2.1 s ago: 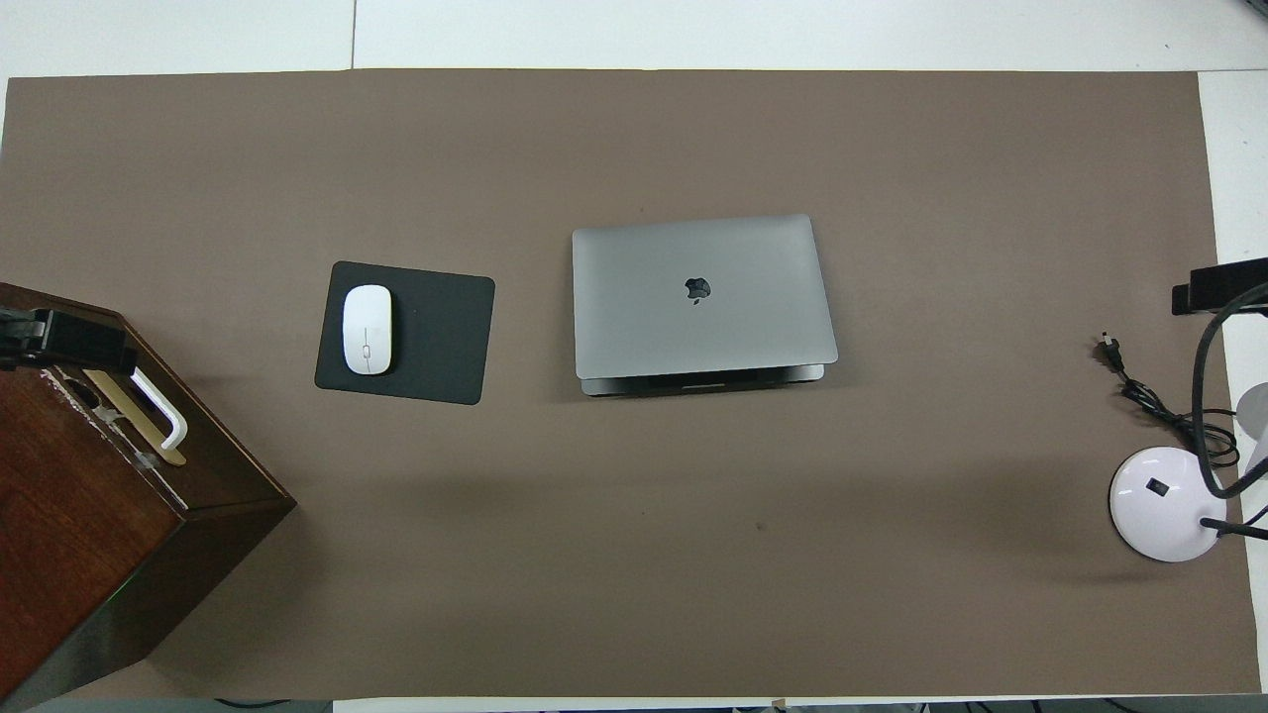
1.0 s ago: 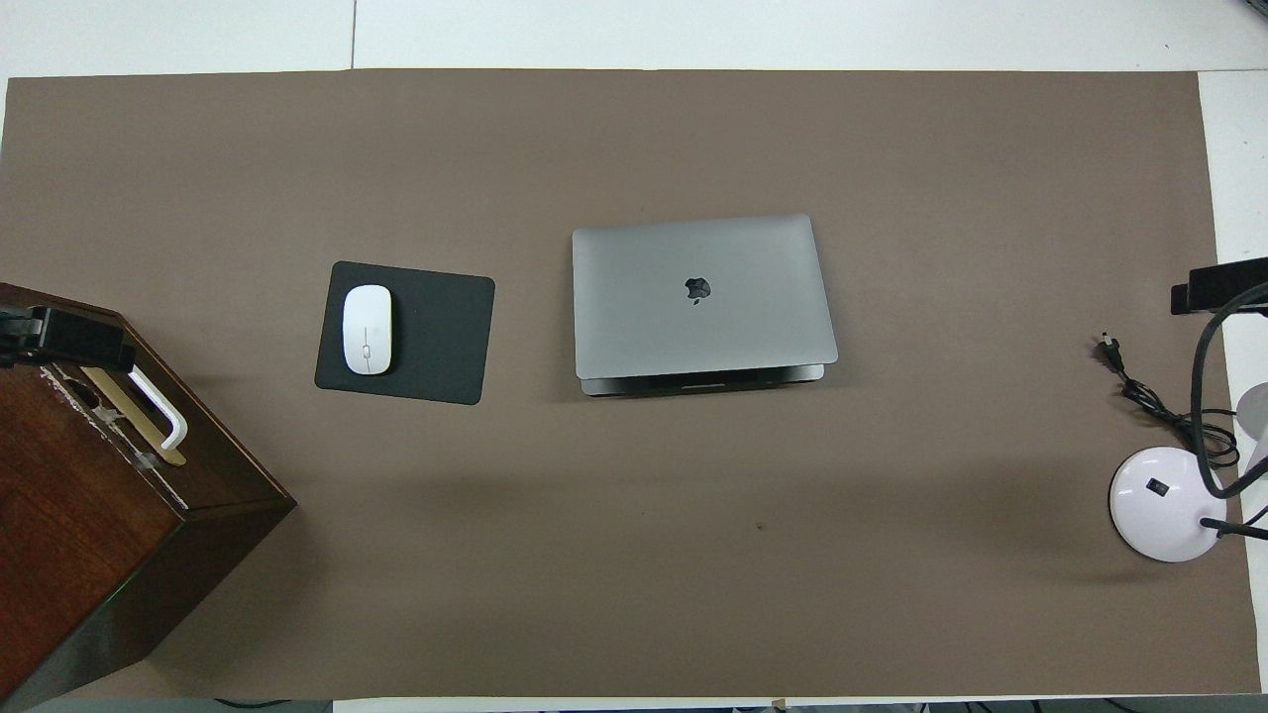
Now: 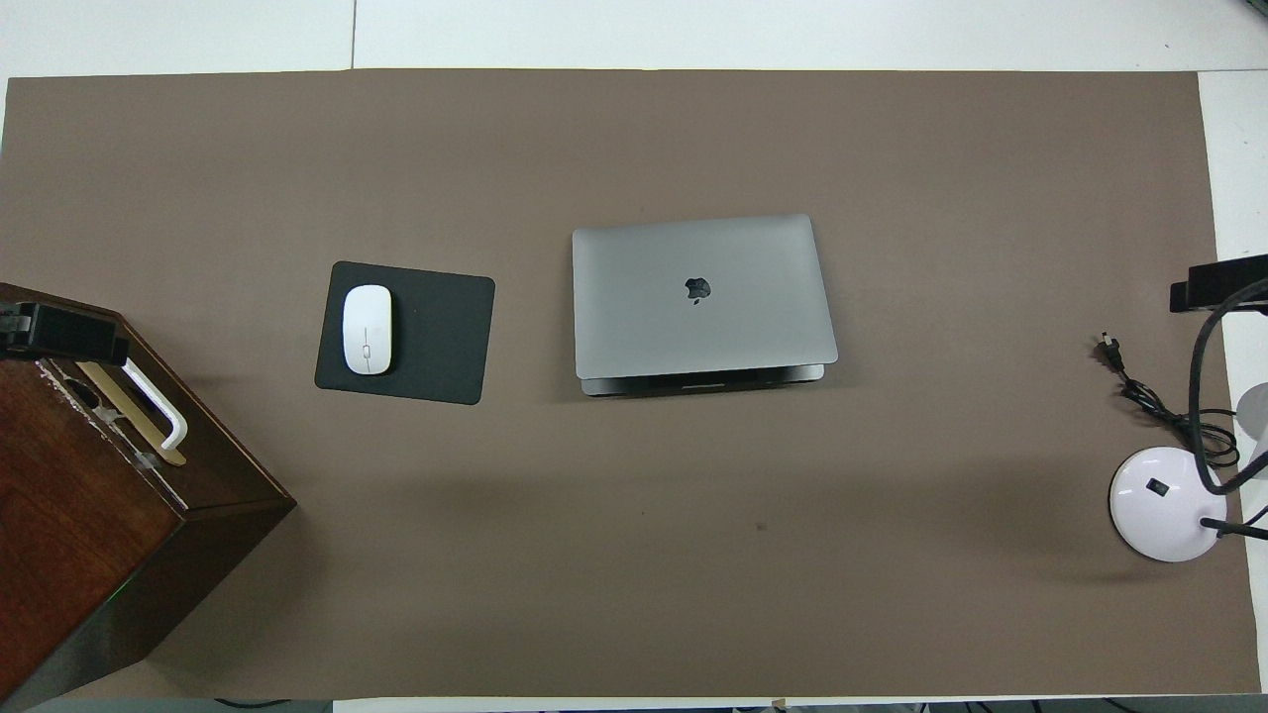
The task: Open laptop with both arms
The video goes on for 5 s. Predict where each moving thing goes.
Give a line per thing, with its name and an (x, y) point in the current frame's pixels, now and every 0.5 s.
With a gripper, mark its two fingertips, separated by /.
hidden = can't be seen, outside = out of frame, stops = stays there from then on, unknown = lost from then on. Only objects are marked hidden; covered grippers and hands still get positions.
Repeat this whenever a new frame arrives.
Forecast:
robot's left gripper: (113, 350)/outside (122, 319)/(7, 313) (146, 299)/(116, 297) (206, 280)/(205, 280) (298, 300)/(297, 300) (367, 309)/(366, 309) (432, 335)/(432, 334) (487, 349)/(487, 349) (522, 360)/(521, 359) (536, 375)/(536, 375) (544, 379)/(544, 379)
robot's right gripper: outside/(1182, 297) (1156, 322)/(1044, 288) (991, 331)/(901, 261) (910, 319)/(835, 245) (794, 340)/(732, 261) (779, 325)/(723, 249) (752, 324)/(705, 247) (720, 382)/(680, 303) (725, 400)/(690, 325) (721, 389)/(692, 316) (686, 362)/(671, 285)

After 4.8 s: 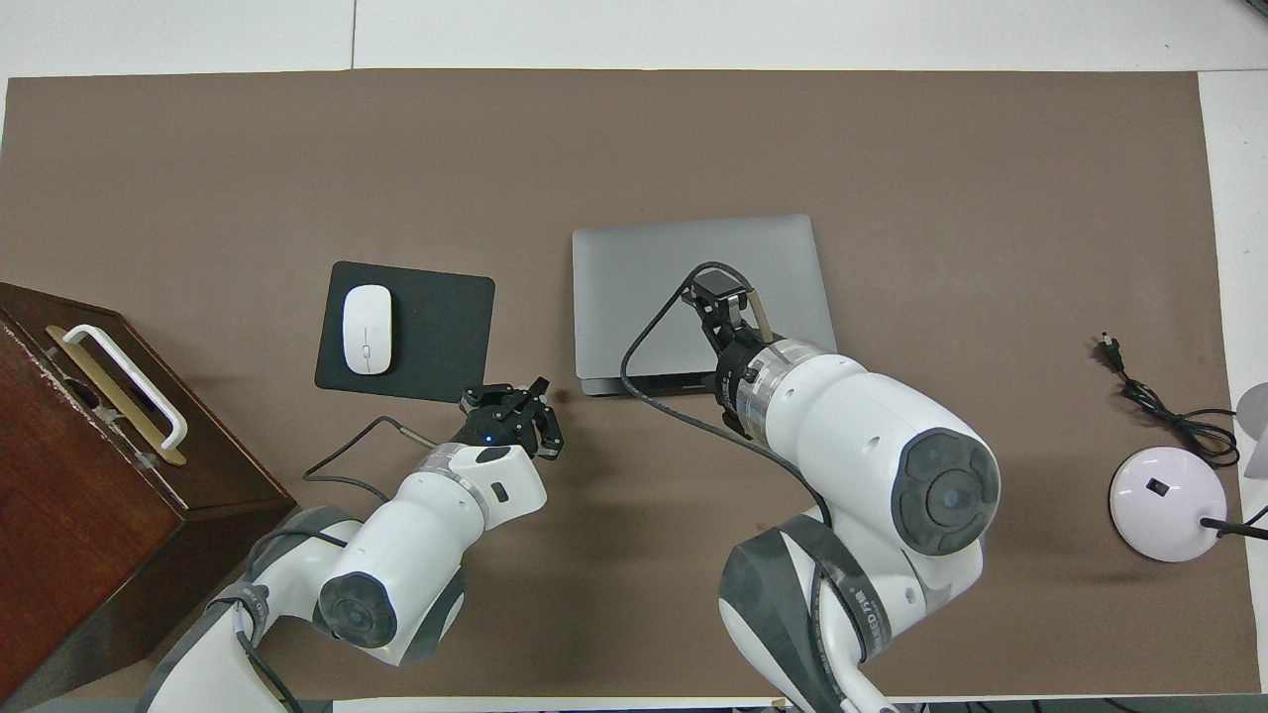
robot's left gripper: (543, 380)/(542, 380) (547, 374)/(547, 374) (556, 364)/(556, 363) (565, 360)/(565, 359) (581, 366)/(581, 365) (584, 364)/(584, 364) stops
robot's right gripper: (705, 370)/(687, 293) (687, 360)/(673, 284) (695, 372)/(682, 299) (697, 370)/(685, 302) (701, 362)/(689, 296) (697, 364)/(685, 298) (698, 383)/(685, 318) (702, 389)/(690, 324) (706, 385)/(695, 322) (710, 379)/(698, 316) (713, 359)/(699, 294)

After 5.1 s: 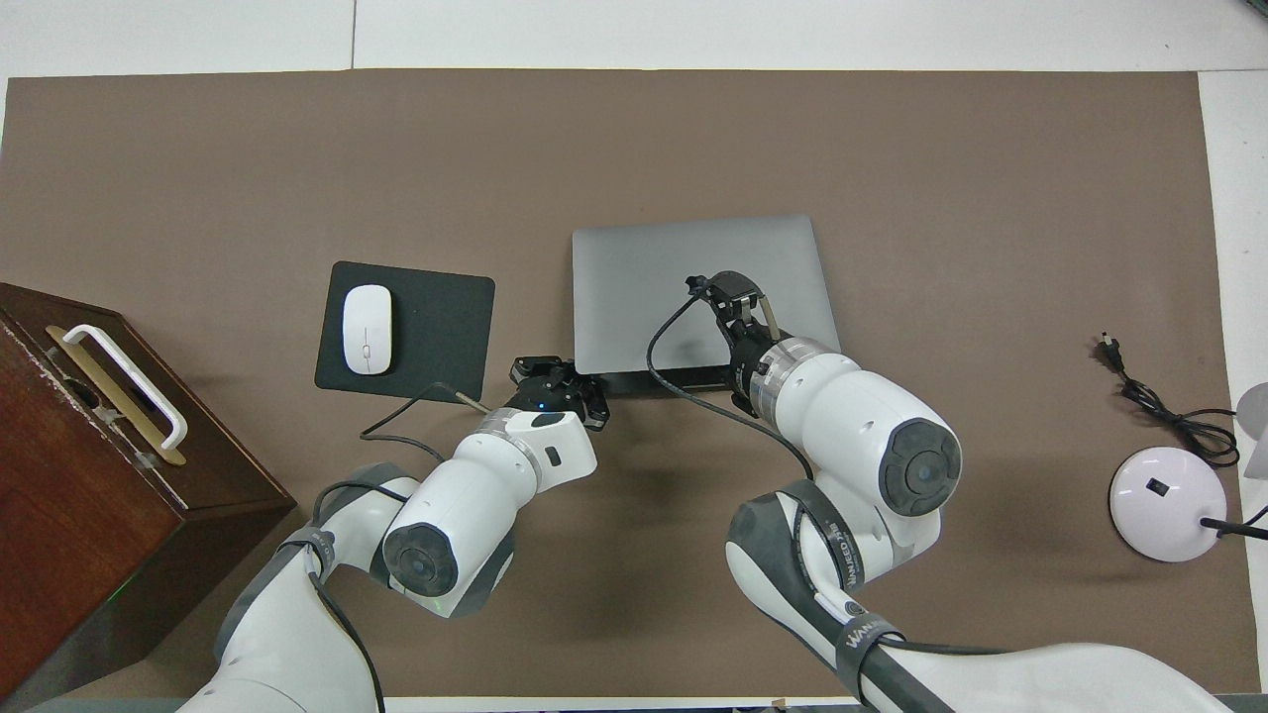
robot's right gripper: (717, 355)/(702, 289) (719, 352)/(702, 283) (729, 336)/(710, 263) (748, 303)/(726, 229) (751, 268)/(728, 193) (749, 255)/(724, 178) (766, 236)/(737, 158) (774, 225)/(744, 146) (790, 204)/(756, 127) (799, 202)/(762, 127) (842, 231)/(792, 155)

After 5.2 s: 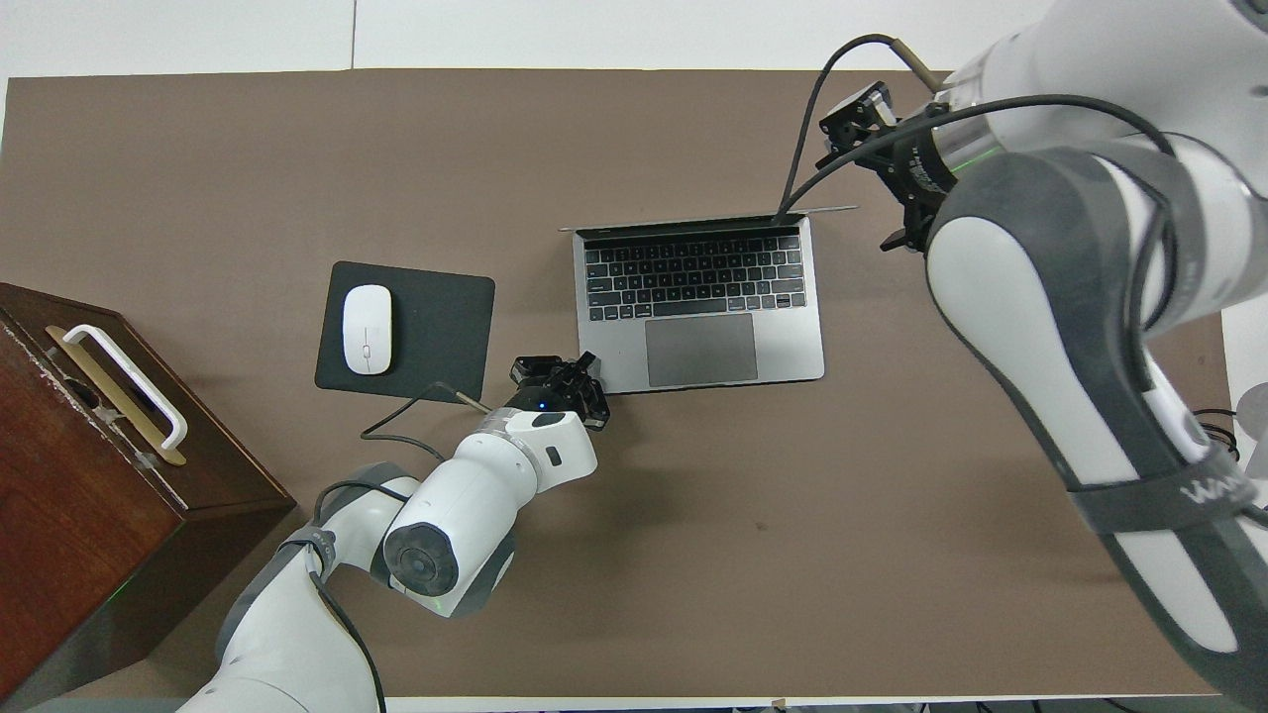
robot's left gripper: (589, 355)/(588, 354) (589, 355)/(588, 354) (590, 353)/(589, 353) (596, 350)/(596, 350) (595, 345)/(595, 345) (571, 342)/(571, 341) (552, 336)/(552, 336) (522, 311)/(522, 311) (469, 276)/(468, 276) (386, 279)/(386, 279) (291, 282)/(290, 281)
robot's right gripper: (882, 236)/(823, 161) (1053, 234)/(967, 172) (1113, 181)/(1009, 147) (1140, 165)/(1035, 138) (1188, 208)/(1088, 179) (1180, 231)/(1081, 202) (1200, 246)/(1096, 216) (1239, 242)/(1129, 212) outside/(1181, 220) outside/(1212, 232) outside/(1213, 240)

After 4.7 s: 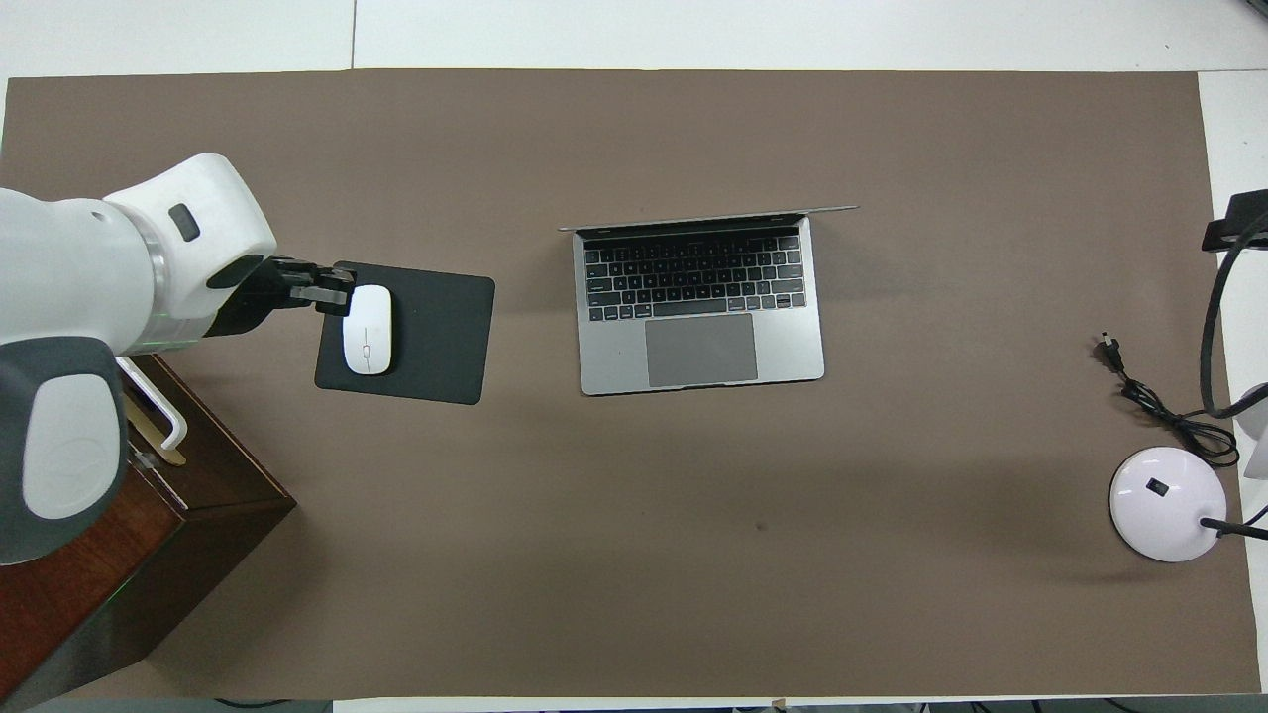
robot's left gripper: (346, 277)/(345, 276) (236, 287)/(235, 287) (103, 303)/(102, 303) outside outside outside outside (58, 336)/outside (87, 330)/outside stops
robot's right gripper: outside/(1217, 235) outside/(1211, 245) outside/(1170, 249) outside/(1158, 248) outside/(1153, 249) outside/(1160, 249) outside/(1164, 250) outside/(1165, 250) outside/(1168, 249) outside/(1168, 250) outside/(1156, 266)

